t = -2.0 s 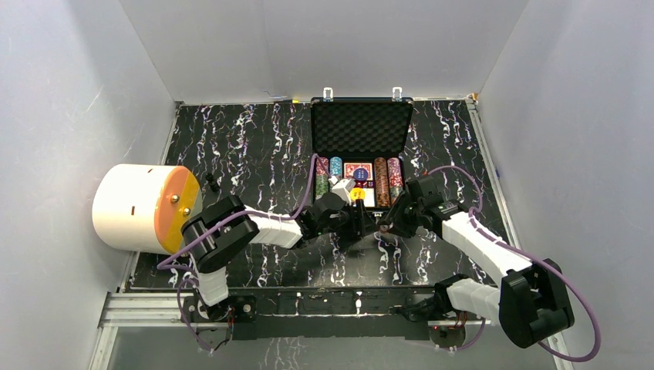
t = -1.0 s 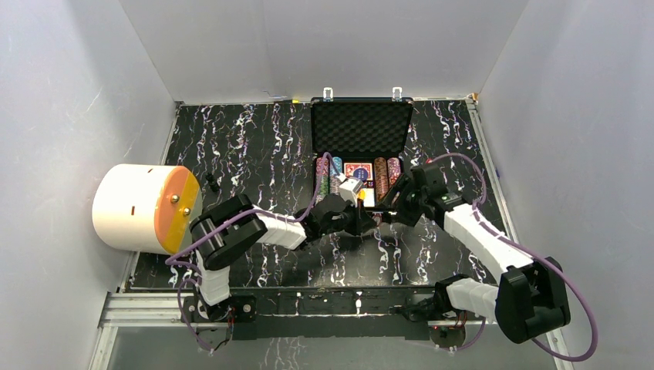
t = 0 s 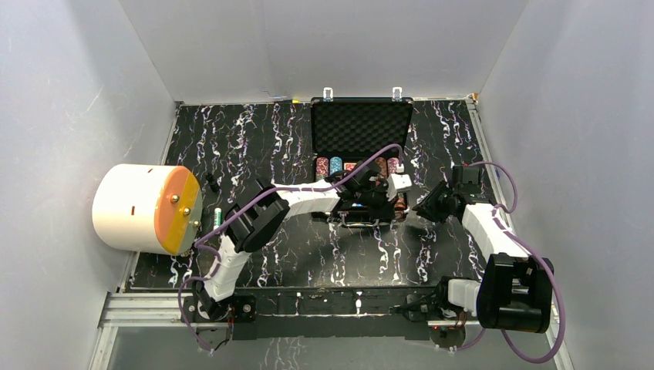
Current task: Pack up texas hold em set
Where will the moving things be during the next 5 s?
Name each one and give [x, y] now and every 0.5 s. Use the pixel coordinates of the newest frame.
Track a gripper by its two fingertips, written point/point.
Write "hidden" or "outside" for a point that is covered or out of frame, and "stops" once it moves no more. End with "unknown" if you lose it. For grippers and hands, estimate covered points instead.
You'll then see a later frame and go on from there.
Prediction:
black poker case: [361, 158] [361, 158] [361, 158] [361, 158] [361, 158] [361, 158] [361, 158] [361, 158] [361, 166] [360, 178] [360, 187]
robot's left gripper: [395, 215]/[395, 215] [398, 206]/[398, 206] [399, 202]/[399, 202] [398, 200]/[400, 208] [355, 155]/[369, 171] [292, 141]/[314, 142] [291, 109]/[308, 102] [300, 101]/[313, 94] [278, 111]/[298, 105] [277, 133]/[296, 127] [329, 171]/[339, 172]
robot's right gripper: [414, 208]/[418, 212] [414, 207]/[418, 211] [413, 206]/[418, 211] [411, 205]/[416, 210] [406, 190]/[414, 197] [406, 159]/[422, 171] [411, 102]/[423, 114] [408, 96]/[412, 100] [411, 120]/[416, 124] [409, 175]/[417, 181] [396, 211]/[402, 213]

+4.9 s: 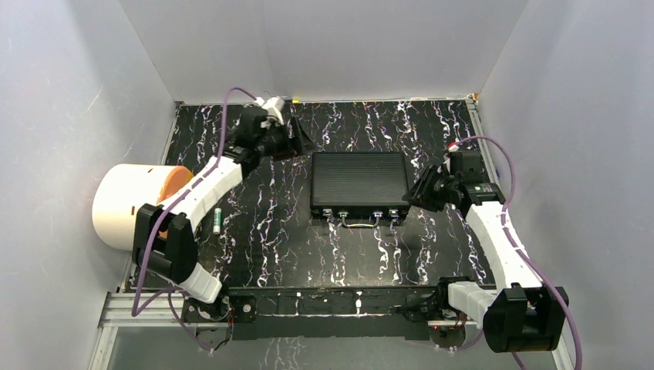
robot's left gripper: [301, 151]/[317, 147] [329, 189]/[336, 189] [328, 192]/[333, 192] [328, 192]/[333, 192] [318, 193]/[326, 194] [304, 199]/[312, 200] [302, 200]/[312, 201] [303, 195]/[314, 196] [307, 199]/[316, 199] [312, 201]/[317, 201] [313, 201]/[317, 201]
robot's right gripper: [403, 197]/[410, 202] [398, 213]/[404, 216] [399, 217]/[401, 218] [399, 223]/[399, 223] [399, 208]/[401, 209] [397, 216]/[398, 217] [397, 215]/[398, 215] [398, 210]/[399, 210] [347, 204]/[356, 205] [320, 211]/[325, 211] [326, 213]/[332, 213]

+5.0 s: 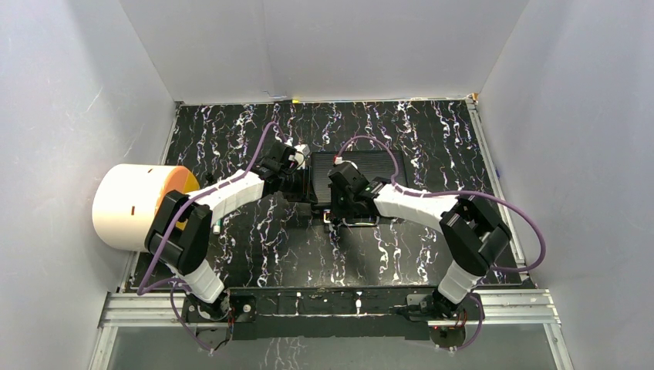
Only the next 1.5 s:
robot's left gripper: [313, 201]/[317, 201] [313, 201]/[317, 201] [273, 173]/[301, 174] [211, 153]/[246, 152]
robot's right gripper: [330, 216]/[332, 216] [328, 215]/[331, 215] [362, 195]/[379, 196] [413, 167]/[449, 173]

